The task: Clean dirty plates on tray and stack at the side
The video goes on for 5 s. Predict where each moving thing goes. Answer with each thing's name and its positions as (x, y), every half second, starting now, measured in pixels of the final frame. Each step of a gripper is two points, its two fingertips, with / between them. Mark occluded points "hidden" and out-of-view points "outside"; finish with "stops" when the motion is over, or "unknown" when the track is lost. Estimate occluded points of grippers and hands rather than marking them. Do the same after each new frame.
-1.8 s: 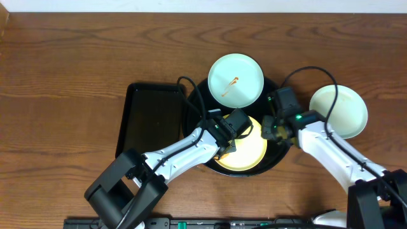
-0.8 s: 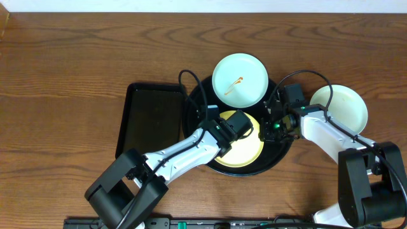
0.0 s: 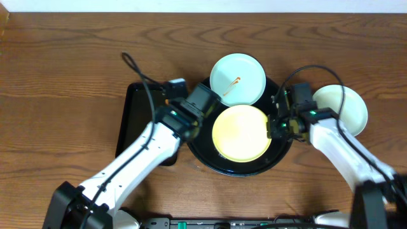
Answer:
yellow plate: (242, 134) (257, 121) (263, 118) (280, 118) (277, 121) (277, 121) (277, 121) (281, 114) (285, 108) (330, 104) (340, 111)
green and orange sponge: (196, 121) (166, 113) (167, 119) stops
robot's left gripper: (174, 112)/(175, 112) (160, 111)/(161, 110) (163, 116)/(164, 116) stops
robot's right gripper: (270, 128)/(270, 128) (283, 111)/(283, 111) (272, 99)/(272, 99) (282, 95)/(282, 95) (307, 111)/(322, 112) (302, 125)/(312, 129) (298, 126)/(308, 130) (303, 129)/(303, 129) (315, 115)/(315, 115) (358, 124)/(358, 124) (341, 114)/(349, 123)

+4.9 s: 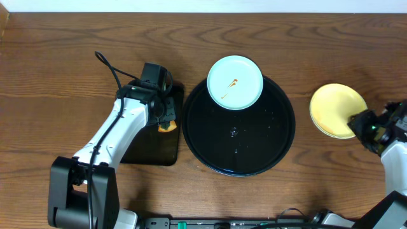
mint green plate: (235, 83) (235, 83) (235, 83) (235, 83) (234, 88) (232, 101) (231, 106) (231, 106) (231, 106) (233, 109) (235, 115)
green and orange sponge: (167, 119) (167, 119) (166, 119) (165, 117) (165, 117) (165, 119) (165, 122) (165, 126) (164, 128) (163, 133) (164, 133)
robot's left gripper: (163, 117)/(164, 117) (163, 117)/(164, 117) (163, 117)/(164, 117) (161, 115)/(162, 114) (161, 114)/(162, 114) (161, 114)/(163, 114) (162, 124)/(164, 124) (163, 117)/(164, 117) (161, 123)/(163, 123) (162, 130)/(163, 129) (159, 129)/(160, 129)
robot's right gripper: (350, 117)/(357, 127) (294, 98)/(308, 101) (274, 75)/(292, 73) (262, 86)/(275, 85) (256, 87)/(257, 87) (260, 109)/(260, 109) (270, 118)/(270, 118) (265, 109)/(267, 110) (254, 93)/(267, 93) (255, 103)/(255, 103) (266, 111)/(266, 111)

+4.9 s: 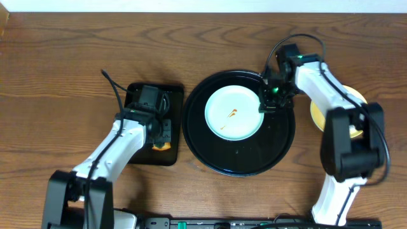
mint green plate: (234, 113) (239, 125) (237, 129) (236, 130) stops
green and orange sponge: (162, 137) (176, 117) (225, 114) (227, 124) (220, 130) (223, 134) (227, 135) (207, 120) (173, 108) (161, 116) (162, 119)
robot's left gripper: (159, 135)/(160, 135) (172, 116)/(173, 116) (221, 115)/(222, 115) (239, 130)/(240, 131) (210, 129)/(211, 129) (212, 117)/(213, 117) (226, 137)/(227, 137) (201, 111)/(202, 111) (164, 104)/(166, 104) (151, 114)/(152, 114) (148, 120)/(169, 120)
robot's right gripper: (261, 111)/(261, 111) (267, 124)/(267, 124) (264, 131)/(264, 131) (264, 131)/(264, 131) (262, 132)/(262, 132) (262, 132)/(262, 132) (262, 132)/(262, 132) (260, 133)/(260, 133) (261, 133)/(261, 133) (261, 133)/(261, 133) (256, 126)/(262, 126)

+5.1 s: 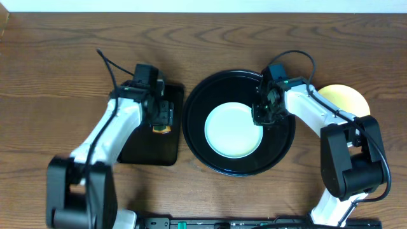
mint green plate: (233, 130) (226, 122) (225, 111) (246, 93) (255, 84) (258, 78) (261, 75) (304, 86) (325, 97) (337, 106) (341, 111)
robot's right gripper: (255, 122)/(261, 122) (248, 121)/(248, 121) (249, 105)/(249, 105) (279, 83)/(279, 83) (275, 72)/(275, 72) (278, 71)/(278, 71) (283, 69)/(283, 69) (339, 86)/(339, 86) (362, 99)/(370, 105) (348, 106)/(357, 113) (335, 102)/(347, 110)

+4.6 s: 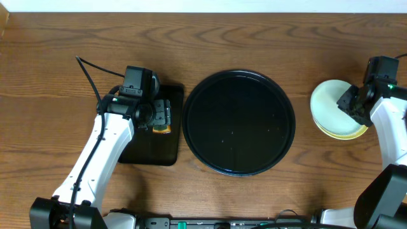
robot's left gripper: (143, 117)/(167, 114) (144, 106)/(169, 104) (130, 140)/(159, 136) (123, 128)/(154, 122) (114, 133)/(147, 130) stops
robot's right gripper: (347, 106)/(356, 113) (319, 97)/(337, 105) (297, 117)/(325, 125) (282, 121)/(315, 120) (295, 136)/(332, 131) (294, 157)/(329, 154) (296, 162)/(332, 159) (308, 152)/(346, 153) (304, 129)/(342, 127) (297, 128)/(333, 123) (293, 133)/(328, 127)

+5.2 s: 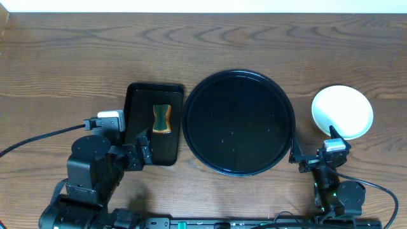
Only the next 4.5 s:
robot's left gripper: (114, 133)/(148, 131) (114, 133)/(148, 131) (112, 136)/(145, 133) (104, 145)/(134, 138) (103, 128)/(132, 123) (108, 133)/(137, 129) stops

